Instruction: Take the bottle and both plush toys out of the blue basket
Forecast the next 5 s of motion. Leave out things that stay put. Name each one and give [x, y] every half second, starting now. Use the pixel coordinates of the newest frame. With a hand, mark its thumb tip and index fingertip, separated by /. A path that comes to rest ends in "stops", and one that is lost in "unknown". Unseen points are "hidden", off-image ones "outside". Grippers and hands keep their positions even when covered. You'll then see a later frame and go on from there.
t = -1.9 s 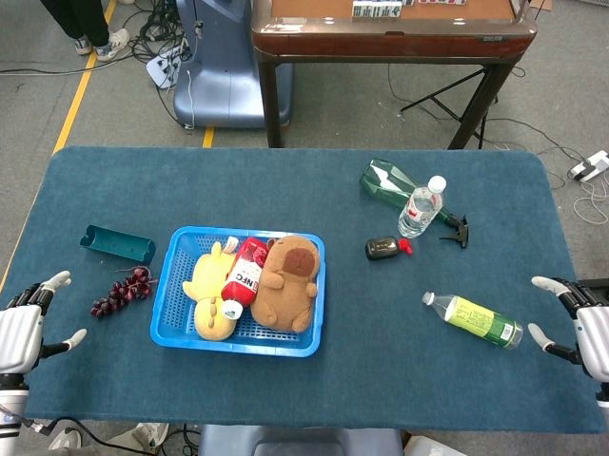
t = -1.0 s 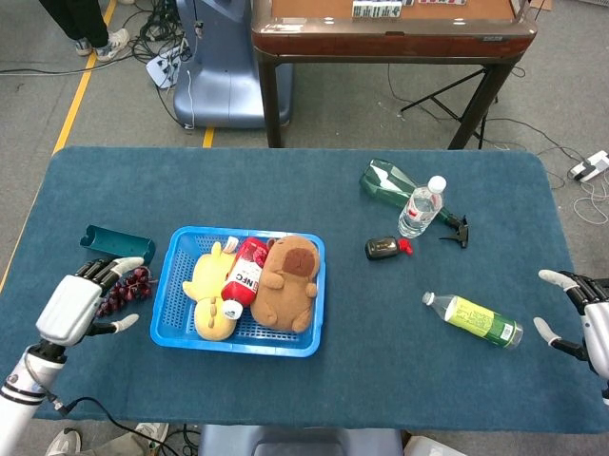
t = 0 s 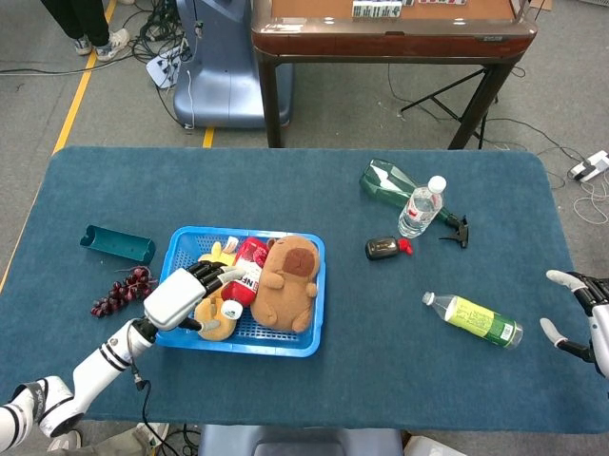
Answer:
red juice bottle with white cap: [245, 276] [245, 275] [253, 266] [251, 256] [245, 250] [208, 228] [163, 206] [165, 205] [169, 201] stops
yellow plush toy: [214, 291] [215, 292] [222, 287] [223, 276] stops
brown capybara plush toy: [286, 284] [286, 284] [293, 272] [291, 261] stops
blue plastic basket: [240, 291] [240, 291] [247, 283] [247, 273] stops
left robot hand: [218, 324]/[244, 272] [229, 315]/[255, 258] [245, 300]/[267, 244] [240, 294]/[264, 252] [240, 284]/[254, 246] [209, 248]/[208, 216] [170, 220]/[161, 189] [169, 214]/[159, 173] [168, 219]/[159, 168] [187, 268]/[195, 215] [201, 296]/[224, 254]

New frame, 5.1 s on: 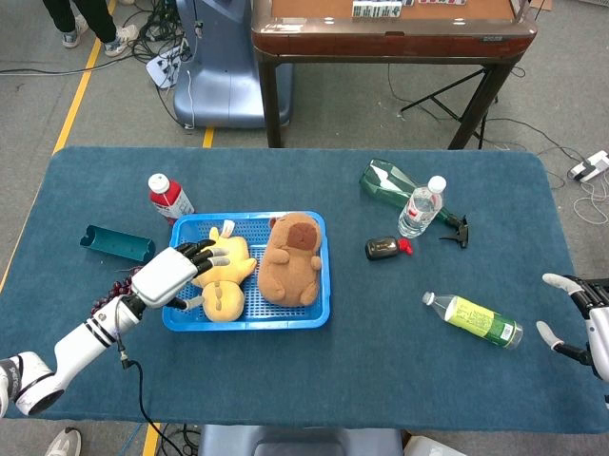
yellow plush toy: [222, 274] [223, 274] [228, 275] [227, 276] [219, 271] [193, 247] [146, 231] [114, 235] [122, 237] [132, 227] [133, 220]
left robot hand: [203, 299]/[228, 260] [207, 301]/[235, 269] [218, 300]/[245, 270] [217, 299]/[234, 272] [208, 289]/[216, 265] [182, 263]/[180, 241] [140, 246]/[132, 227] [110, 244]/[102, 225] [118, 251]/[108, 202] [123, 262]/[113, 202] [121, 276]/[111, 217]
right robot hand: [538, 323]/[543, 276] [540, 323]/[546, 277] [540, 323]/[546, 276] [542, 322]/[549, 276] [543, 321]/[550, 276] [544, 321]/[551, 276] [541, 320]/[548, 275] [539, 320]/[545, 275] [533, 320]/[537, 274] [496, 311]/[489, 266] [432, 294]/[406, 245]

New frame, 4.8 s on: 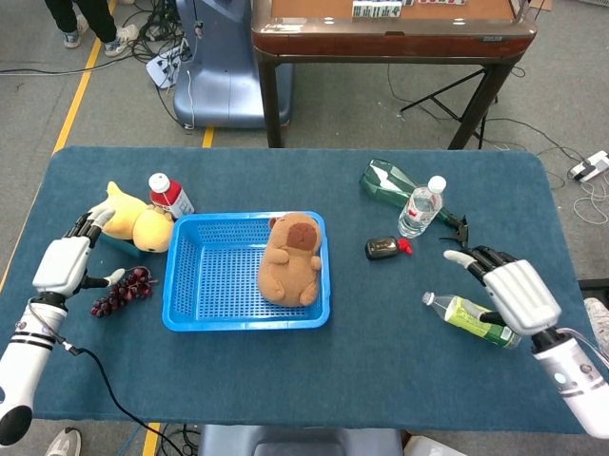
brown capybara plush toy: [290, 260] [290, 260] [290, 260] [289, 261] [281, 269] [270, 275] [258, 276] [255, 257] [321, 257] [374, 269] [381, 282]
left robot hand: [124, 271]/[113, 212] [117, 284]/[108, 224] [106, 302]/[98, 240] [92, 318]/[82, 256] [88, 321]/[76, 258] [84, 320]/[71, 258] [79, 320]/[64, 258] [78, 317]/[62, 254] [83, 314]/[68, 251] [89, 313]/[75, 250] [90, 313]/[77, 250]
right robot hand: [463, 302]/[444, 254] [385, 283]/[349, 232] [334, 268]/[289, 217] [322, 264]/[277, 217] [304, 267]/[262, 224] [293, 271]/[261, 241] [283, 273]/[249, 245] [284, 258]/[248, 225] [351, 256]/[321, 221] [404, 266]/[379, 229] [408, 278]/[383, 240]

